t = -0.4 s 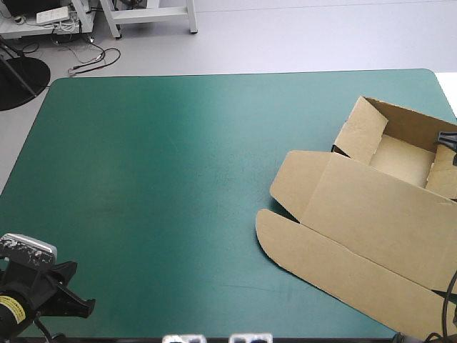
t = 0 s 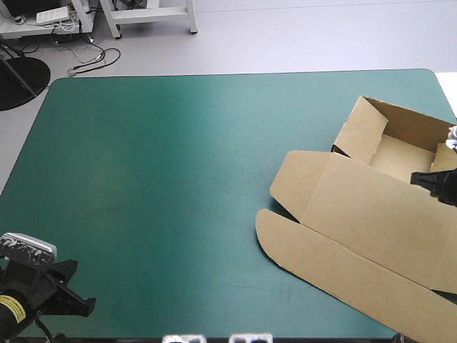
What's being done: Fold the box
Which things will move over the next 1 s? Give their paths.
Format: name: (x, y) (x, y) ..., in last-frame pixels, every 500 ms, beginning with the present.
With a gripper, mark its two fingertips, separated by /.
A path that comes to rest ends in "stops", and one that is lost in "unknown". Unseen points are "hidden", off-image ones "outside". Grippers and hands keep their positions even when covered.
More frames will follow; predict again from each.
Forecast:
left gripper: (75, 264)/(93, 302) (82, 261)/(99, 302) (86, 274)/(99, 320)
right gripper: (412, 179)/(440, 161) (378, 265)/(401, 235) (362, 304)/(382, 278)

